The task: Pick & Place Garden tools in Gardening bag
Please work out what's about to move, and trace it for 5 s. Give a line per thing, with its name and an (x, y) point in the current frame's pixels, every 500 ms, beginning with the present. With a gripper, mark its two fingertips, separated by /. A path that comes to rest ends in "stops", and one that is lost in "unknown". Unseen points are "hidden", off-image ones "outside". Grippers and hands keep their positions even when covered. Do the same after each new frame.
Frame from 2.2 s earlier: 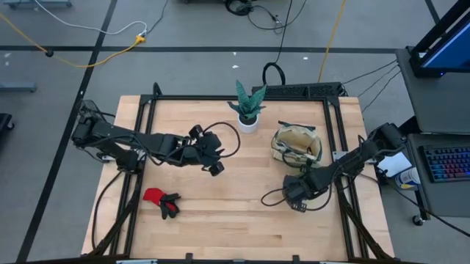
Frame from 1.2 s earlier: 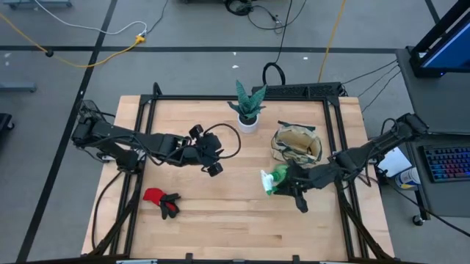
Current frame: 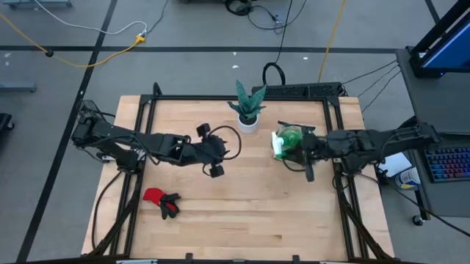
green spray bottle: (287, 140) (289, 135) (286, 136) (288, 138) (289, 139) (289, 139) (288, 142) (285, 147) (283, 151) (281, 152) (278, 154)
canvas gardening bag: (297, 145) (297, 145) (295, 146) (294, 146) (294, 146) (293, 146) (292, 147) (289, 150) (287, 152) (286, 154) (284, 156)
robot's left gripper: (226, 141)/(228, 149) (238, 143)/(240, 151) (238, 143)/(240, 151) (238, 139)/(240, 148) (260, 140)/(259, 151) (278, 135)/(275, 147) (278, 135)/(275, 147) (277, 142)/(272, 153) (278, 148)/(274, 156) (278, 151)/(273, 159) (273, 156)/(272, 158)
robot's right gripper: (281, 157)/(281, 155) (283, 146)/(283, 145) (279, 147)/(279, 146) (284, 147)/(284, 146) (284, 149)/(284, 148) (283, 150)/(283, 149) (282, 152)/(282, 151) (281, 159)/(280, 158) (281, 164)/(280, 163) stops

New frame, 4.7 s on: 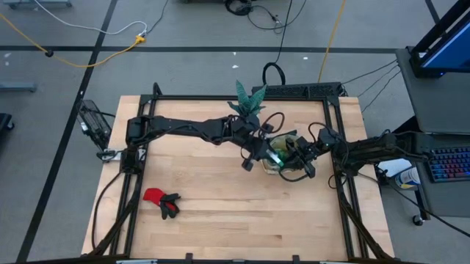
green spray bottle: (280, 153) (278, 155) (273, 158) (272, 159) (269, 161) (265, 163) (260, 165) stops
canvas gardening bag: (285, 155) (283, 157) (283, 159) (281, 161) (278, 162) (275, 163) (269, 164) stops
robot's left gripper: (276, 153)/(274, 158) (273, 156)/(271, 159) (268, 159)/(266, 162) (265, 158)/(264, 161) (262, 157)/(261, 160) (259, 158)/(258, 161) (252, 160)/(251, 163) (247, 163)/(246, 167) (254, 164)/(252, 167) (254, 161)/(249, 170) (250, 160)/(246, 168)
robot's right gripper: (280, 166)/(278, 164) (279, 165)/(277, 161) (281, 153)/(278, 145) (280, 148)/(278, 140) (280, 148)/(278, 141) (277, 150)/(276, 142) (277, 156)/(275, 149) (276, 161)/(274, 153) stops

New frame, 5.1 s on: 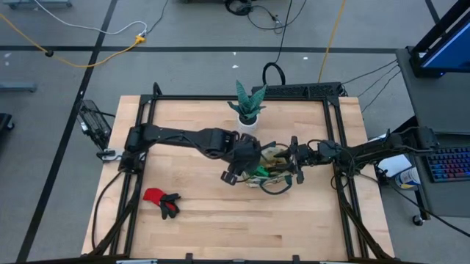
red and black gloves: (162, 202) (162, 202) (162, 202) (162, 202) (161, 202) (160, 202) (161, 200) (186, 198) (212, 194) (230, 182) (245, 164)
robot's left gripper: (250, 159)/(245, 168) (226, 157)/(223, 167) (201, 173)/(199, 183) (174, 183)/(172, 193) (160, 193)/(159, 202) (160, 192)/(159, 201) (163, 195)/(163, 196) (180, 194)/(180, 195) (209, 189)/(209, 191) (226, 179)/(226, 180) (241, 164)/(241, 165)

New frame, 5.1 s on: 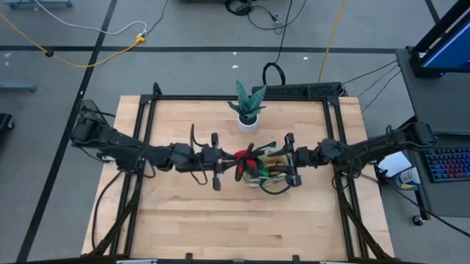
red and black gloves: (248, 161) (253, 153) (253, 153) (254, 150) (253, 149) (253, 150) (259, 152) (266, 151) (270, 149) (273, 155) (274, 158)
robot's left gripper: (242, 161)/(242, 162) (247, 152)/(247, 154) (247, 151)/(248, 152) (248, 146)/(248, 148) (249, 147)/(249, 149) (249, 148)/(249, 149) (248, 153)/(249, 162) (246, 153)/(248, 163) (246, 154)/(248, 164) (235, 148)/(237, 159) (233, 149)/(234, 160)
robot's right gripper: (270, 166)/(268, 157) (261, 162)/(260, 152) (258, 158)/(258, 148) (259, 154)/(259, 144) (255, 152)/(255, 145) (253, 149)/(253, 149) (258, 151)/(258, 151) (270, 151)/(270, 151) (273, 151)/(273, 151) (278, 156)/(278, 156) (279, 160)/(279, 159)

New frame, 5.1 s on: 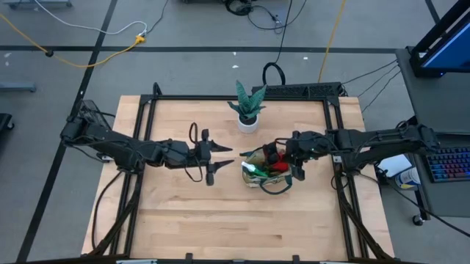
red and black gloves: (275, 158) (275, 160) (273, 163) stops
robot's left gripper: (233, 150)/(234, 160) (233, 150)/(234, 160) (233, 150)/(234, 160) (232, 150)/(234, 161) (232, 151)/(233, 161) (232, 151)/(233, 162) (232, 151)/(233, 162) (232, 151)/(233, 161) (232, 150)/(234, 161) (231, 152)/(233, 162) (231, 159)/(232, 169)
robot's right gripper: (279, 160)/(279, 160) (280, 162)/(280, 162) (278, 165)/(278, 165) (275, 169)/(275, 165) (275, 164)/(275, 158) (263, 162)/(263, 161) (264, 161)/(264, 161) (263, 165)/(263, 165) (260, 163)/(260, 163) (261, 161)/(261, 155) (274, 164)/(273, 158)

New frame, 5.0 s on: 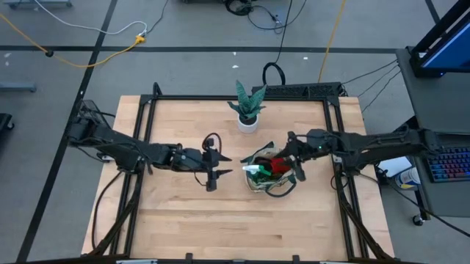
green spray bottle: (258, 172) (258, 172) (256, 173) (253, 174) (247, 174) (240, 174) (236, 173) stops
red and black gloves: (273, 165) (273, 165) (271, 167) (269, 169) (263, 171) (256, 173) (253, 174) stops
canvas gardening bag: (269, 170) (269, 170) (267, 172) (264, 173) (258, 174) (252, 176) (248, 176) stops
robot's left gripper: (231, 159)/(232, 169) (235, 176)/(235, 186) (237, 180)/(236, 189) (236, 180)/(236, 189) (230, 183)/(229, 193) (226, 181)/(226, 190) (225, 176)/(224, 185) (225, 175)/(225, 184) (225, 176)/(225, 185) (224, 174)/(224, 183) (219, 170)/(218, 180)
robot's right gripper: (274, 164)/(273, 158) (294, 156)/(295, 151) (293, 160)/(295, 156) (284, 171)/(285, 167) (275, 179)/(275, 175) (271, 181)/(271, 177) (270, 181)/(270, 177) (270, 181)/(269, 176) (269, 179)/(269, 175) (270, 177)/(270, 172) (277, 169)/(276, 164)

